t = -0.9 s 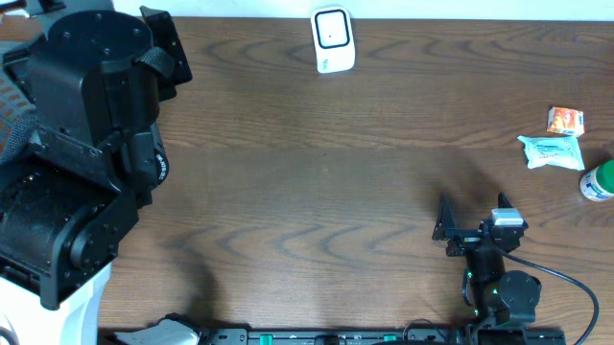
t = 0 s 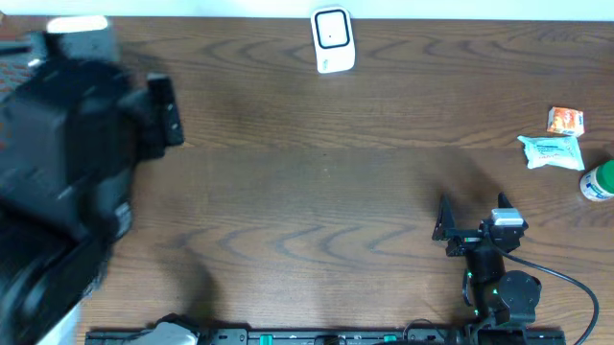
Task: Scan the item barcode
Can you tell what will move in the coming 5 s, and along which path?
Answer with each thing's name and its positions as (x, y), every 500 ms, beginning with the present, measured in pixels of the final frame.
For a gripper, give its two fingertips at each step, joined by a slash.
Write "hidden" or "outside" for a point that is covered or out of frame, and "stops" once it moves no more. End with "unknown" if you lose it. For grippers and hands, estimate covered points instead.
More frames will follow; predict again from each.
robot's left gripper: (61, 90)/(152, 84) outside/(79, 101) (113, 173)/(173, 158) (141, 204)/(193, 192) stops

